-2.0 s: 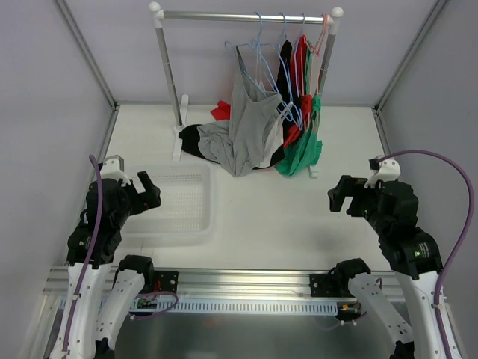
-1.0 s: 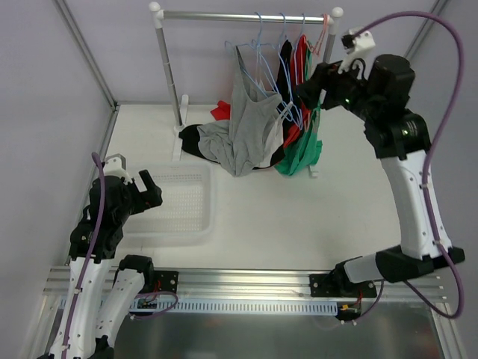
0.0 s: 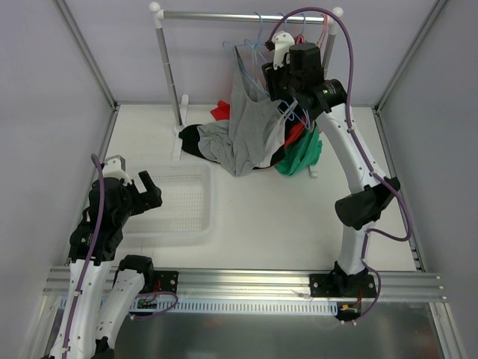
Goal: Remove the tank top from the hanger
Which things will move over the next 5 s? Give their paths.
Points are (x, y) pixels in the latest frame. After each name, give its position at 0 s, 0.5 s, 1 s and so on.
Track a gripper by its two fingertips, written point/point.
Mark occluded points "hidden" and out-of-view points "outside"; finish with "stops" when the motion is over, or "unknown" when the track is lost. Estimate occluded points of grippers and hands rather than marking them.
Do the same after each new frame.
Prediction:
gray tank top: (244, 126) (243, 126) (242, 122) (250, 125) (273, 150) (303, 204) (303, 215) (300, 212) (292, 204) (287, 206) (284, 218)
light blue hanger: (258, 67) (255, 67) (252, 63) (272, 77) (320, 128) (356, 174) (353, 189) (348, 192) (340, 196) (337, 178) (324, 123)
robot's left gripper: (131, 197)/(159, 189) (131, 197)/(159, 189) (132, 197)/(160, 189) (132, 196)/(160, 189) (151, 171)/(176, 169) (253, 149)/(277, 170) (291, 140)/(312, 157) (308, 147)/(308, 147) (266, 123)/(267, 123) (267, 139)/(268, 140) (270, 197)/(270, 198)
robot's right gripper: (268, 88)/(278, 82) (268, 83)/(269, 83) (264, 80)/(264, 80) (279, 83)/(279, 83) (341, 162)/(342, 162) (371, 206)/(371, 206) (369, 217)/(370, 217) (367, 217)/(367, 217) (356, 225)/(356, 225) (359, 227)/(360, 227) (327, 168)/(327, 168)

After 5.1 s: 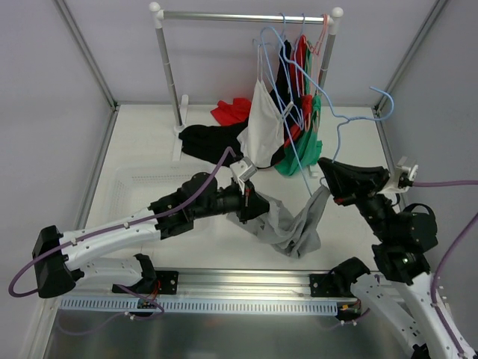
gray tank top: (284, 221) (276, 226) stops
light blue hanger: (321, 112) (321, 91) (304, 100) (268, 91) (239, 60) (230, 55) (228, 61) stops
robot's left gripper: (273, 205)/(273, 205) (263, 210)/(265, 211) (220, 180)/(247, 188) (175, 188)/(203, 199) (180, 202)/(206, 216) (178, 202)/(204, 216) (176, 202)/(202, 215) (173, 201)/(199, 213) (189, 199)/(216, 208) (261, 213)/(284, 230) (272, 226)/(292, 243)
robot's right gripper: (321, 158)/(321, 158) (333, 126)/(333, 126) (302, 131)/(302, 131) (276, 102)/(276, 102) (248, 77)/(248, 77) (240, 71)/(241, 71) (234, 83)/(234, 83) (228, 81)/(253, 73) (305, 150)/(336, 139) (340, 210)/(367, 199) (335, 219)/(360, 209)

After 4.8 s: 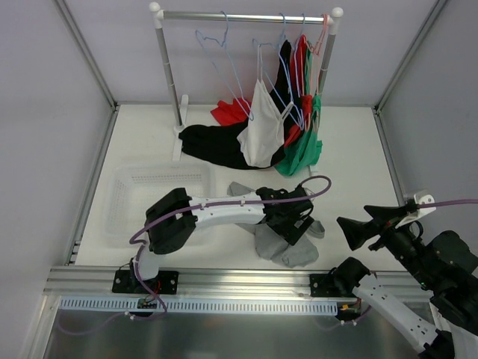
gray tank top: (276, 225) (278, 227) (268, 227) (230, 178) (179, 169) (154, 196) (152, 208) stops
robot's left gripper: (272, 222)/(293, 240) (282, 232)/(287, 235) (273, 221)/(274, 222) (245, 161)/(246, 162) (169, 155)/(171, 155) (136, 194)/(137, 193) (133, 187)/(160, 175) (158, 184)/(182, 189) (167, 195)/(188, 199) stops
robot's right gripper: (339, 217)/(366, 206) (334, 220)/(360, 209) (336, 221)/(361, 210) (336, 220)/(362, 209) (334, 218)/(360, 207) (329, 217)/(354, 205) (316, 210)/(341, 198) (293, 158)/(318, 148) (282, 103)/(299, 96) (285, 93)/(296, 89) (284, 95)/(286, 94)

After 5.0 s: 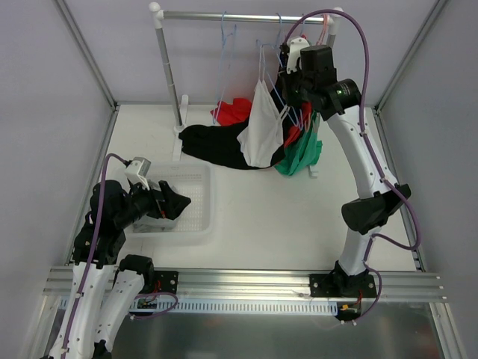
white tank top: (263, 124) (258, 122) (264, 115) (283, 127) (301, 173) (302, 208) (302, 210) (302, 211) (301, 211) (290, 202) (285, 212)
light blue hanger: (278, 72) (267, 65) (280, 65) (316, 78) (332, 132) (333, 188) (332, 194) (332, 196) (331, 196) (322, 203) (336, 178)
robot's left gripper: (168, 193)/(190, 197) (169, 194)/(190, 198) (170, 194)/(191, 198) (174, 191)/(193, 199) (197, 156)/(213, 174) (264, 154)/(281, 171) (278, 142)/(289, 152) (286, 149)/(293, 156) (291, 152)/(292, 153) (256, 131)/(257, 131) (258, 141)/(258, 141)
robot's right gripper: (284, 95)/(286, 94) (278, 89)/(278, 89) (290, 89)/(290, 89) (332, 122)/(332, 122) (348, 179)/(348, 179) (350, 227)/(350, 227) (349, 232)/(349, 232) (349, 232)/(349, 232) (348, 232)/(349, 232) (342, 237)/(342, 237) (344, 230)/(344, 230)

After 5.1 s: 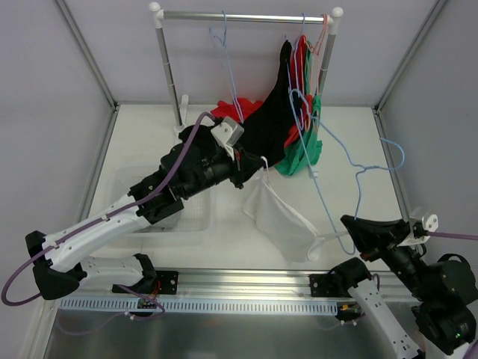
white tank top: (285, 217) (288, 224) (285, 230) (283, 230) (283, 230) (283, 230) (283, 230) (283, 230) (283, 230) (285, 232) (283, 235)
light blue hanger: (343, 168) (360, 108) (360, 101) (319, 106) (285, 78) (263, 60) (249, 60) (242, 65) stops
robot's left gripper: (266, 159)/(266, 159) (277, 215)/(277, 215) (270, 217)/(271, 217) (233, 184)/(258, 197) (180, 187)/(208, 199) (174, 197)/(201, 210) (174, 197)/(201, 210) (176, 198)/(203, 211) (229, 203)/(252, 219) (278, 218)/(297, 236) (289, 231)/(290, 232)
robot's right gripper: (344, 216)/(344, 216) (329, 160)/(329, 160) (352, 157)/(353, 157) (322, 159)/(323, 159) (293, 110)/(293, 110) (269, 84)/(269, 84) (254, 88)/(255, 88) (250, 92)/(264, 89) (307, 154)/(338, 143) (336, 210)/(365, 196) (338, 217)/(367, 203)

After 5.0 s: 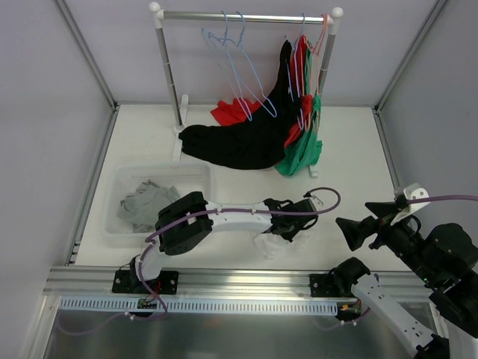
white tank top: (283, 235) (265, 205) (202, 179) (185, 202) stops
black tank top: (252, 130) (252, 130) (252, 130) (252, 130) (252, 130) (252, 130) (252, 130) (251, 130) (251, 128) (254, 122) (268, 126)
light blue hanger: (297, 73) (297, 73) (297, 73) (297, 73) (297, 73) (297, 73) (297, 73) (296, 72) (295, 70) (299, 63) (315, 72)
robot's left gripper: (288, 231)/(289, 232) (268, 188)/(269, 189) (190, 168)/(192, 168) (184, 187)/(186, 187) (172, 182)/(201, 180) (158, 179)/(188, 182) (153, 200)/(183, 204) stops
robot's right gripper: (338, 217)/(367, 203) (338, 220)/(367, 205) (337, 217)/(365, 203) (327, 214)/(353, 198) (317, 199)/(344, 187) (306, 124)/(330, 118) (291, 86)/(309, 81) (294, 88)/(299, 87) (295, 85)/(295, 85) (300, 77)/(300, 77) (327, 91)/(328, 90)

